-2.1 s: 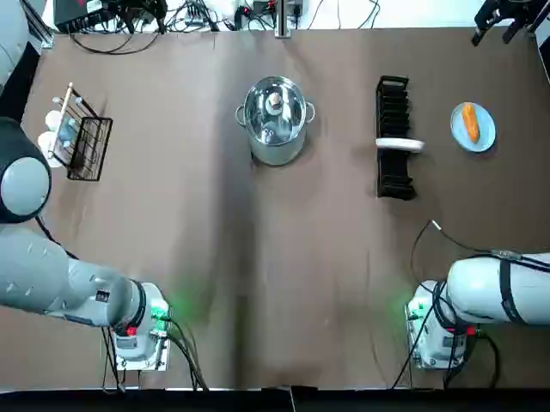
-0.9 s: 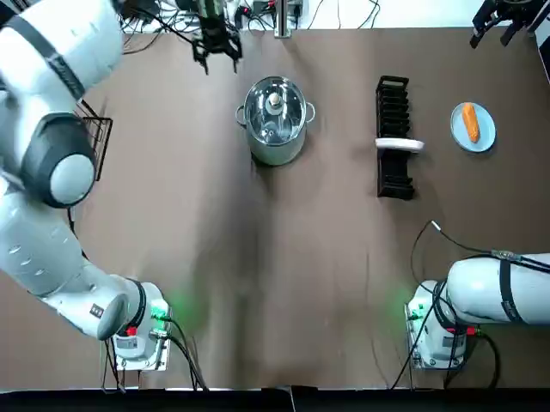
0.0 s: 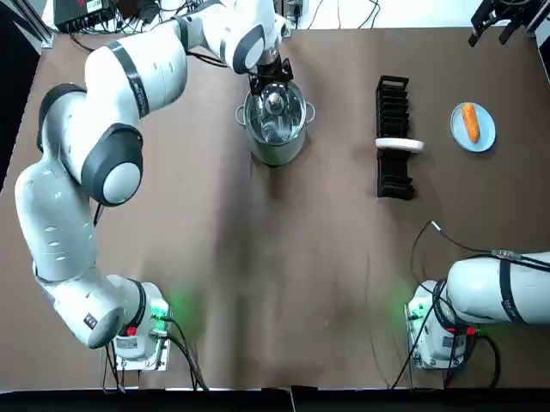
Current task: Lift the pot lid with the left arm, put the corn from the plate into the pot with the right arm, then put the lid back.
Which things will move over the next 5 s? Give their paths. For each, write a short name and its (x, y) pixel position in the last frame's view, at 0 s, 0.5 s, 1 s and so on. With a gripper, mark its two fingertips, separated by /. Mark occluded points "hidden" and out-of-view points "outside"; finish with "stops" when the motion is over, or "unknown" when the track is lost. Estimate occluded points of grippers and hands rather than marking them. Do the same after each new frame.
glass pot lid: (275, 110) (275, 110) (275, 110) (272, 106) (263, 93) (255, 80) (233, 75) (215, 86) (210, 98) (210, 106) (210, 109)
orange corn cob: (471, 123) (471, 123) (471, 123) (471, 123) (471, 123) (471, 123) (471, 123) (470, 123) (463, 109) (448, 84) (398, 83)
left gripper: (260, 101)/(287, 94) (263, 108)/(287, 101) (264, 107)/(283, 103) (265, 100)/(277, 97) (256, 85)/(268, 82) (246, 71)/(259, 68) (224, 64)/(238, 61) (206, 76)/(219, 73) (201, 89)/(214, 87) (201, 97)/(213, 96) (201, 101)/(213, 100)
right gripper: (472, 45)/(502, 44) (464, 58)/(494, 55) (466, 83)/(493, 82) (471, 106)/(496, 105) (470, 117)/(491, 115) (468, 128)/(486, 125) (464, 128)/(480, 124) (462, 124)/(476, 119) (453, 108)/(467, 103) (436, 82)/(453, 76) (387, 79)/(404, 75)

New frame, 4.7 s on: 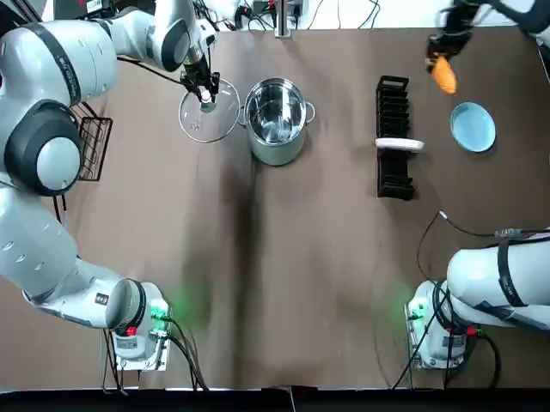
glass pot lid: (210, 109) (210, 109) (210, 109) (210, 109) (210, 109) (210, 109) (210, 108) (227, 104) (245, 99) (263, 101) (273, 106)
orange corn cob: (442, 72) (360, 93) (295, 109) (279, 109) (278, 116) (278, 122) stops
left gripper: (201, 101)/(213, 100) (201, 101)/(213, 100) (201, 101)/(213, 100) (201, 101)/(213, 100) (201, 101)/(213, 100) (201, 101)/(213, 99) (201, 100)/(213, 99) (218, 95)/(231, 93) (236, 90)/(248, 87) (255, 91)/(268, 88) (266, 96)/(279, 94)
right gripper: (429, 70)/(446, 64) (350, 87)/(367, 85) (287, 99)/(304, 101) (271, 100)/(288, 102) (271, 106)/(286, 108) (269, 111)/(286, 113) (266, 106)/(289, 110) (318, 74)/(343, 74) (370, 41)/(398, 37) (407, 28)/(437, 23) (428, 35)/(458, 28)

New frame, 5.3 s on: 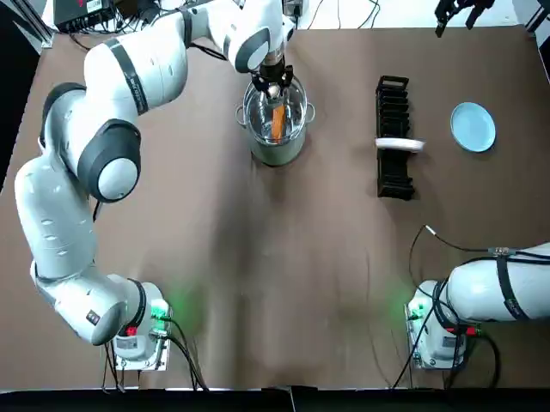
left gripper: (268, 97)/(281, 94) (268, 98)/(281, 95) (270, 100)/(283, 98) (269, 103)/(282, 100) (267, 103)/(284, 99) (263, 100)/(287, 96) (227, 65)/(255, 62) (192, 51)/(221, 49) (161, 46)/(191, 47) (133, 40)/(163, 43) (119, 33)/(150, 39)
right gripper: (438, 37)/(469, 28) (444, 43)/(476, 36) (446, 43)/(478, 37) (446, 43)/(477, 37) (445, 40)/(477, 34) (444, 35)/(476, 29) (447, 32)/(479, 27) (451, 35)/(483, 30) (455, 39)/(487, 34) stops

